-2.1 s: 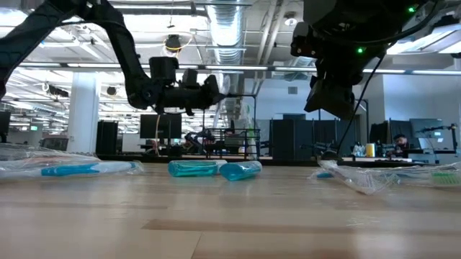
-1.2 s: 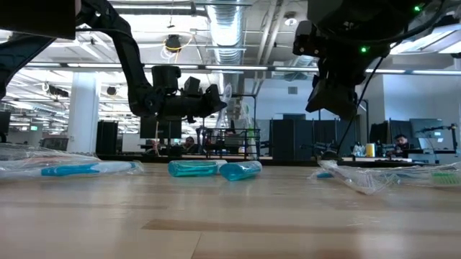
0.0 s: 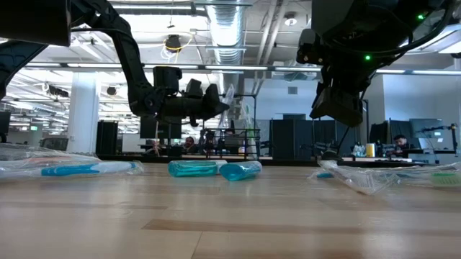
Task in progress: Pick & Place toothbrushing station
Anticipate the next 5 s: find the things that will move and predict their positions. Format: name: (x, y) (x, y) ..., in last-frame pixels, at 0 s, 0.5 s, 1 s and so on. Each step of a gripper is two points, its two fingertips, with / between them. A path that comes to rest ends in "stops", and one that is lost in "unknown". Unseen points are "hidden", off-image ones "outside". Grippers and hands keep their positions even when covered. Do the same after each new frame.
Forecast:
wrapped white toothbrush: (224, 110) (224, 118) stops
robot's left gripper: (227, 107)/(228, 105) (216, 104)/(218, 103) (215, 114)/(217, 112) (214, 123)/(216, 121) (215, 126)/(217, 124) (213, 118)/(215, 116) (217, 118)/(219, 115) (211, 101)/(213, 98) (197, 86)/(198, 83) (197, 76)/(197, 72) (197, 74)/(196, 70)
robot's right gripper: (311, 115)/(313, 108) (311, 115)/(313, 108) (312, 115)/(313, 108) (312, 116)/(314, 109) (312, 116)/(314, 109) (312, 116)/(313, 109) (316, 121)/(317, 114) (337, 141)/(335, 134) (351, 105)/(347, 106) (360, 141)/(348, 138) (361, 159)/(346, 153)

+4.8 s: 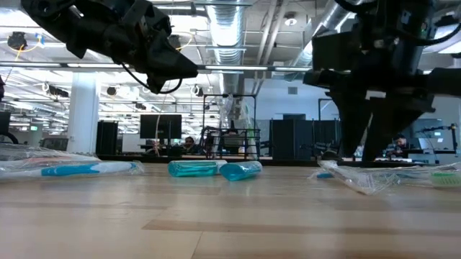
wrapped pink and white toothbrush: (351, 178) (351, 178) (351, 178) (349, 177) (347, 175) (326, 146) (293, 82) (256, 41) (234, 23) (224, 18) (219, 19)
robot's left gripper: (197, 74)/(196, 70) (197, 74)/(196, 69) (197, 74)/(196, 69) (196, 75)/(195, 71) (196, 74)/(196, 70) (197, 74)/(196, 70) (199, 68)/(199, 64) (205, 45)/(205, 41) (206, 23)/(205, 19) (205, 10)/(204, 4) (205, 6)/outside
robot's right gripper: (363, 160)/(348, 155) (356, 159)/(336, 152) (362, 168)/(334, 158) (361, 189)/(338, 180) (348, 184)/(345, 183) (320, 147)/(320, 147) (276, 70)/(276, 70) (239, 14)/(239, 14) outside outside outside

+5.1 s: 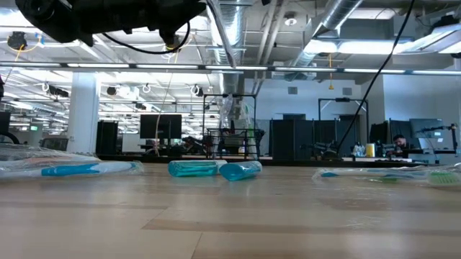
wrapped pink and white toothbrush: (218, 19) (214, 24) (209, 26) (209, 30) (209, 40) (207, 52) (209, 64) (210, 76) (211, 87) (208, 90) (212, 99)
robot's left gripper: (205, 4)/outside outside outside outside (204, 2)/(204, 1) (205, 29)/(205, 28) (199, 52)/(199, 52) (211, 65)/(211, 65) (214, 73)/(214, 73) (211, 77)/(211, 77) (215, 85)/(215, 85)
robot's right gripper: outside (204, 12)/(204, 12) (201, 2)/(201, 2) (201, 3)/(201, 3) (205, 20)/(207, 22) (215, 47)/(219, 48) (216, 49)/(220, 51) (219, 53)/(222, 55) stops

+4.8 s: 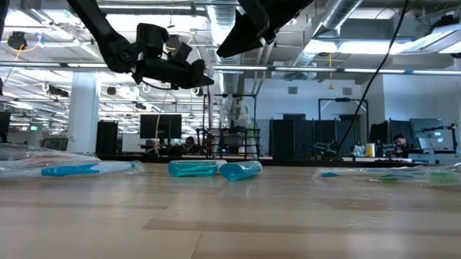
wrapped pink and white toothbrush: (210, 93) (215, 109) (215, 114) (215, 120) (215, 124) stops
robot's left gripper: (212, 82)/(212, 82) (216, 97)/(217, 97) (215, 110)/(215, 110) (214, 110)/(216, 110) (211, 104)/(214, 103) (203, 96)/(206, 95) (199, 95)/(201, 93) (207, 85)/(208, 82) (209, 76)/(209, 72) stops
robot's right gripper: (219, 55)/(223, 56) (220, 56)/(224, 57) (220, 58)/(224, 59) (220, 58)/(224, 59) (221, 58)/(224, 59) (221, 59)/(225, 60) (223, 62)/(227, 63) (261, 94)/(263, 94) (329, 123)/(328, 124) (405, 151)/(400, 150) (441, 160)/(433, 158)

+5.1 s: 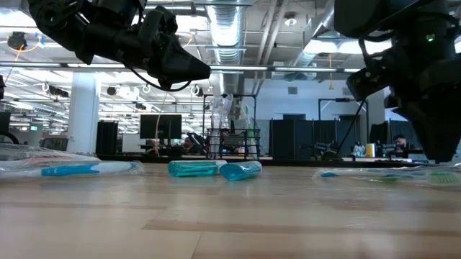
wrapped blue and white toothbrush: (392, 173) (392, 173) (394, 172) (386, 157) (337, 110) (295, 74) (269, 46) (242, 18) (213, 13) (192, 20) (185, 14)
robot's left gripper: (209, 75)/(209, 71) (209, 75)/(209, 71) (209, 75)/(209, 71) (209, 74)/(210, 70) (210, 72)/(211, 66) (212, 64)/(212, 56) (212, 46)/(211, 36) (211, 34)/(210, 22) (211, 24)/(209, 12) (209, 22)/(207, 10) (208, 21)/(206, 8)
robot's right gripper: (444, 160)/(435, 158) (452, 172)/(442, 169) (456, 174)/(453, 173) (435, 154)/(435, 154) (371, 117)/(371, 117) (310, 80)/(310, 80) (276, 36)/(276, 36) (260, 17)/(260, 17) (239, 25)/(239, 25) (225, 15)/(225, 15) (217, 17)/(217, 17)

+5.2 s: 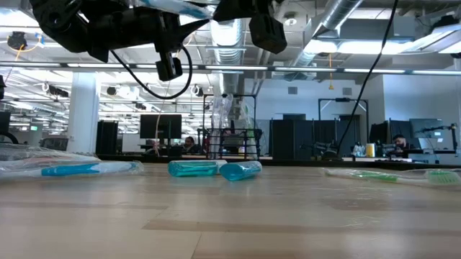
wrapped blue and white toothbrush: (182, 8) (180, 14) (179, 21) (179, 31) (179, 37) (186, 43) (199, 54) (205, 63) (210, 74) (213, 82) (217, 89)
robot's left gripper: (207, 19)/(205, 7) (205, 19)/(203, 8) (203, 20)/(203, 17) (206, 28)/(206, 26) (207, 30)/(207, 28) (208, 38)/(208, 36) (211, 43)/(211, 42) (211, 50)/(212, 49) (210, 66)/(211, 65) (218, 76)/(219, 76) (217, 76)/(218, 76)
robot's right gripper: (216, 20)/(216, 20) (212, 16)/(212, 16) (211, 17)/(211, 17) (215, 20)/(215, 20) (223, 22)/(223, 22) (229, 28)/(228, 16) (245, 50)/(247, 43) (257, 63)/(259, 58) (273, 75)/(275, 70) (285, 81)/(287, 76) (295, 96)/(297, 90)

